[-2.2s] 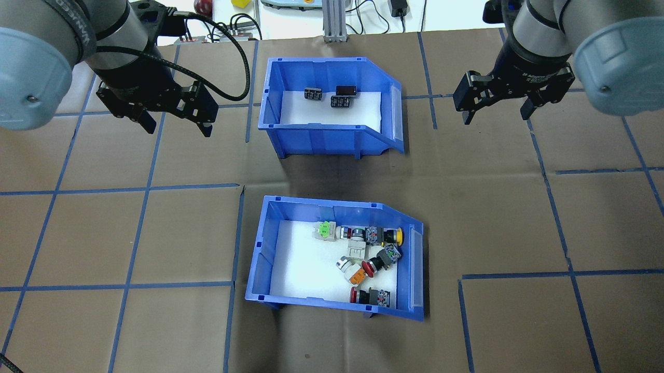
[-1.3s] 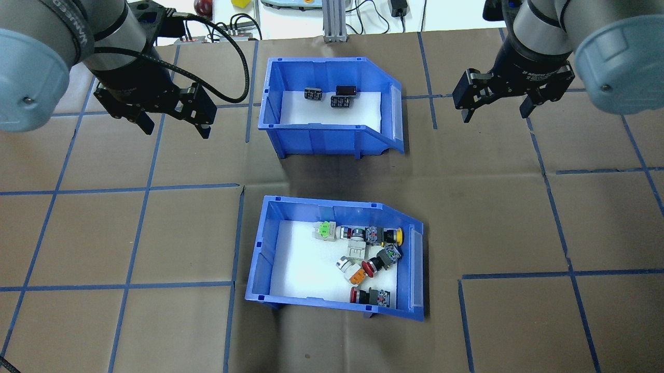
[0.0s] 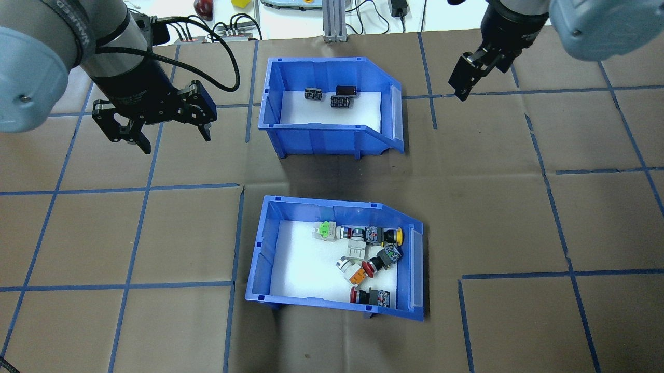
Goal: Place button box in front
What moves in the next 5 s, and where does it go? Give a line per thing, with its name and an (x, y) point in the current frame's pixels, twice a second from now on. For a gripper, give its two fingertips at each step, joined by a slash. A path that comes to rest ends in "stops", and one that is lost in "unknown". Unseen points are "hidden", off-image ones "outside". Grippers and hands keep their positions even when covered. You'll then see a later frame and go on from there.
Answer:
blue bin with colourful push buttons: (336, 256) (336, 256) (336, 256) (336, 256) (336, 256) (336, 256) (336, 256) (337, 256) (338, 239) (314, 180) (323, 130)
blue bin with three black parts: (331, 107) (331, 107) (331, 107) (331, 107) (331, 107) (331, 107) (330, 106) (333, 93) (397, 58) (483, 39) (532, 62)
robot's left gripper: (152, 150)/(206, 138) (178, 189)/(224, 157) (233, 258)/(264, 214) (272, 313)/(290, 265) (289, 334)/(303, 284) (303, 321)/(313, 280) (310, 311)/(313, 297) (326, 309)/(326, 309) (328, 293)/(328, 293) (302, 229)/(302, 229) (312, 164)/(312, 164)
robot's right gripper: (458, 97)/(496, 71) (393, 85)/(416, 52) (335, 95)/(345, 59) (311, 124)/(312, 90) (313, 144)/(312, 112) (322, 140)/(322, 132) (324, 134)/(324, 132) (336, 117)/(336, 115) (400, 80)/(400, 78) (479, 66)/(480, 64) (535, 88)/(536, 86)

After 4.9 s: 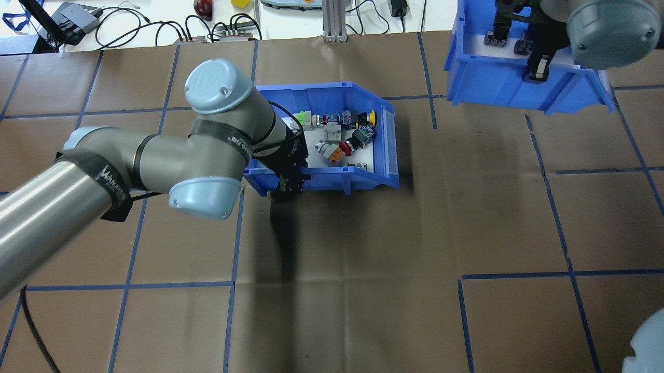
blue bin with colourful push buttons: (320, 138) (335, 104) (339, 106) (345, 107) (349, 105) (351, 104) (348, 109) stops
blue bin with three black parts: (529, 54) (540, 95) (533, 129) (528, 159) (523, 182) (510, 194) (481, 199) (449, 212) (423, 223) (394, 226) (387, 229)
robot's left gripper: (309, 177)/(309, 177) (324, 139)/(324, 139) (329, 139)/(329, 139) (337, 141)/(337, 140) (341, 140)/(343, 133) (338, 150)/(343, 123) (337, 151)/(342, 119) (310, 140)/(318, 104) (230, 148)/(254, 108) (157, 155)/(209, 123) (136, 130)/(195, 125)
robot's right gripper: (527, 81)/(528, 79) (545, 124)/(545, 121) (542, 160)/(542, 158) (541, 195)/(541, 193) (541, 227)/(541, 224) (528, 237)/(527, 234) (492, 245)/(492, 241) (457, 261)/(457, 257) (433, 272)/(433, 268) (394, 275)/(394, 271) (384, 277)/(385, 273)

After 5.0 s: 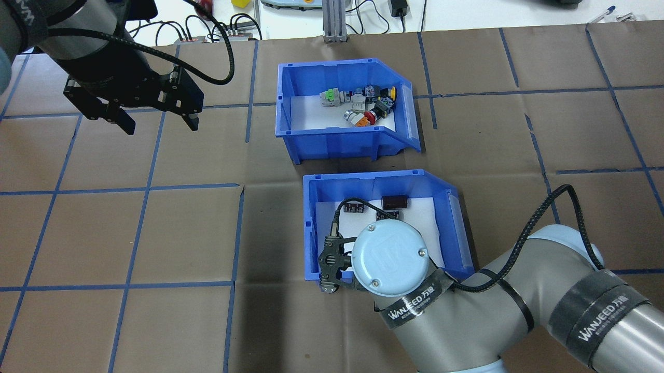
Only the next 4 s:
robot's left gripper: (136, 130)/(194, 126) (146, 132)/(199, 135) stops
robot's right gripper: (384, 278)/(384, 273) (381, 300)/(386, 252) (382, 296)/(389, 247) (414, 261)/(430, 211) (465, 202)/(502, 165) (481, 166)/(534, 154) (473, 143)/(528, 141) (469, 132)/(524, 131) (470, 127)/(526, 126)

